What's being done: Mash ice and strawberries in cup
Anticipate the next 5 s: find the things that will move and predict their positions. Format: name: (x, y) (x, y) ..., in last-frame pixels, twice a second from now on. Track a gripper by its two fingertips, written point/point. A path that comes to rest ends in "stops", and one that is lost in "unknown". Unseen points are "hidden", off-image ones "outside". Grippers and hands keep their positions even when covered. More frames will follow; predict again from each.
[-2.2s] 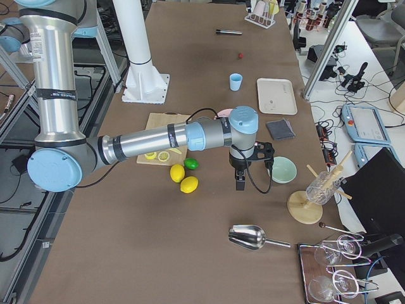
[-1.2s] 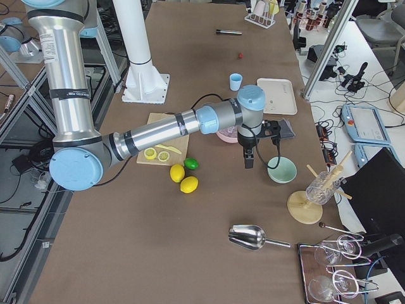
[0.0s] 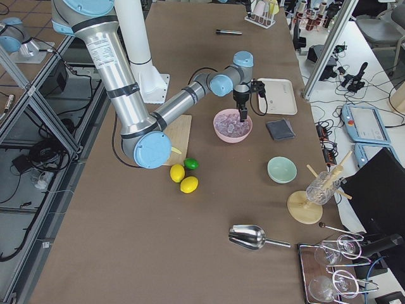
clear ice cube: (231, 132) (231, 132) (231, 133) (231, 134) (230, 134) (230, 133) (231, 133) (232, 132) (234, 126) (238, 110) (239, 90)
robot's right gripper: (237, 110)/(240, 123) (235, 122)/(239, 134) (232, 125)/(236, 137) (230, 123)/(233, 136) (228, 125)/(231, 136) (229, 125)/(232, 135) (231, 126)/(233, 134) (233, 126)/(234, 134) (233, 127)/(234, 132) (240, 110)/(240, 114) (243, 84)/(243, 87)

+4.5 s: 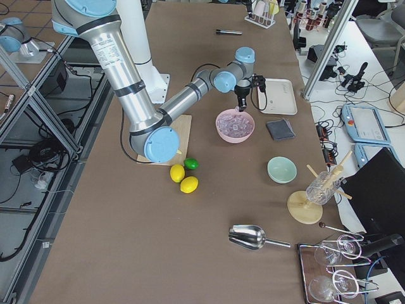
clear ice cube: (238, 109) (239, 89) (239, 70) (237, 71) (235, 73) hidden hidden hidden hidden hidden hidden
robot's right gripper: (240, 108)/(241, 112) (243, 82)/(243, 86) (242, 68)/(242, 71) (241, 69)/(242, 71) (237, 72)/(237, 75) (237, 75)/(237, 78) (240, 75)/(240, 79) (242, 69)/(242, 77) (247, 77)/(249, 86) (241, 107)/(244, 116) (237, 120)/(240, 128)

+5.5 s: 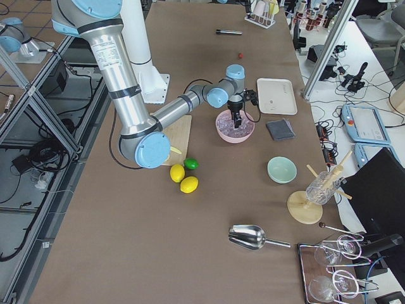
clear ice cube: (234, 129) (234, 129) (235, 128) (235, 127) (236, 125) (238, 109) (241, 82) (239, 74) hidden hidden hidden
robot's right gripper: (234, 120)/(237, 127) (233, 124)/(236, 131) (234, 125)/(236, 131) (234, 125)/(236, 129) (236, 122)/(237, 125) (242, 101)/(243, 104) (244, 73)/(244, 76) (242, 70)/(242, 72) (238, 73)/(238, 76) (236, 75)/(236, 77) (238, 73)/(238, 79)

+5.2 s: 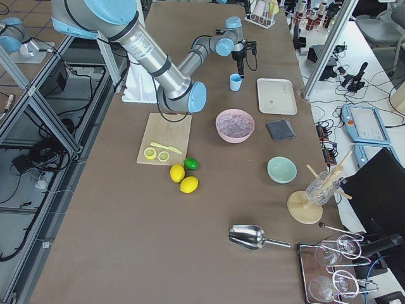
robot's right gripper: (242, 69)/(242, 78) (249, 75)/(251, 86) (245, 100)/(250, 110) (242, 111)/(247, 119) (239, 115)/(245, 121) (235, 115)/(241, 121) (235, 118)/(241, 125) (234, 117)/(240, 124) (234, 117)/(239, 123) stops

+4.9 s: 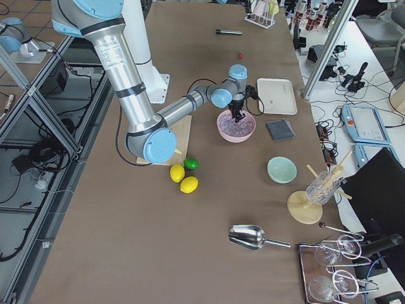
clear ice cube: (235, 121) (236, 114) (237, 107) (238, 89) (239, 68) (238, 71) (238, 73) hidden hidden hidden hidden
robot's left gripper: (249, 15)/(248, 19) (249, 15)/(248, 19) (249, 15)/(248, 19) (249, 15)/(248, 20) (248, 17)/(247, 22) (247, 17)/(246, 22) (248, 17)/(246, 22) (248, 18)/(246, 22) (246, 18)/(245, 22) (247, 21)/(245, 25) (247, 35)/(244, 39)
robot's right gripper: (234, 118)/(237, 122) (234, 117)/(237, 120) (237, 108)/(239, 111) (239, 82)/(241, 85) (238, 63)/(239, 66) (237, 66)/(238, 68) (237, 71)/(238, 73) (236, 73)/(237, 75) (236, 72)/(237, 77) (239, 68)/(242, 77) (248, 90)/(252, 102)

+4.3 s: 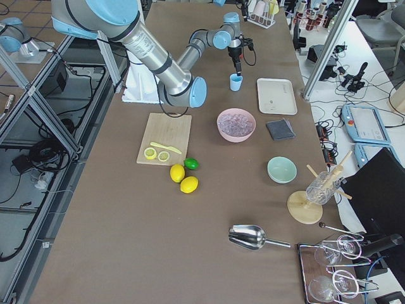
red strawberry: hidden hidden hidden (240, 56) (240, 56) (241, 56) (241, 55) (242, 54) (243, 53) (241, 60) (239, 66)
robot's left gripper: (246, 18)/(244, 22) (248, 27)/(245, 31) (245, 43)/(242, 48) (243, 49)/(240, 55) (243, 51)/(240, 57) (242, 54)/(239, 59) (241, 55)/(239, 59) (241, 56)/(240, 58) (243, 53)/(243, 55) (246, 54)/(245, 56) (239, 68)/(238, 70)
robot's right gripper: (236, 68)/(239, 76) (243, 79)/(246, 89) (250, 103)/(256, 117) (244, 132)/(253, 147) (238, 142)/(248, 158) (235, 145)/(245, 161) stops

